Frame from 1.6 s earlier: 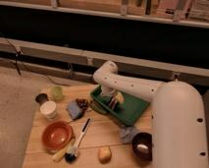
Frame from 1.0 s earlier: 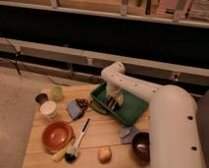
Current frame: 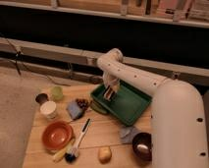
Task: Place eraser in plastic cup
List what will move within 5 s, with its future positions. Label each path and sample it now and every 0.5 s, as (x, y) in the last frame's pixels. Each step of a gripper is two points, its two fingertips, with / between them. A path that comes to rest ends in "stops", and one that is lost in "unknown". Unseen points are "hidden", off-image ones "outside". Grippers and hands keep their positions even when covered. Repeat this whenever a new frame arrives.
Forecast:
black and white striped eraser: (109, 94) (103, 93) (96, 92) (89, 92) (82, 91) (76, 90) (69, 89) (63, 89) (63, 89) stops
robot's right gripper: (112, 91)/(111, 91) (100, 84)/(98, 83) (85, 82)/(83, 81) (75, 82)/(74, 82) (74, 83)/(72, 83) (71, 84)/(70, 84) (69, 85)/(67, 85) (66, 86)/(65, 86) (65, 86)/(63, 86) (64, 87)/(63, 87) (66, 88)/(60, 87)

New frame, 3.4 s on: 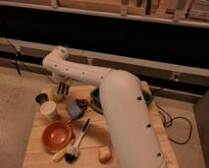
black and white striped eraser: (63, 89) (63, 89) (62, 90) (61, 90) (61, 90) (60, 91) (59, 91) (59, 91) (58, 92) stops
robot's right gripper: (66, 86)/(65, 86) (65, 86)/(64, 86) (64, 87)/(63, 87) (65, 88)/(61, 87) (67, 89)/(57, 87) (66, 89)/(58, 88) (66, 90)/(56, 89) (64, 90)/(56, 89) (60, 90)/(57, 90) stops

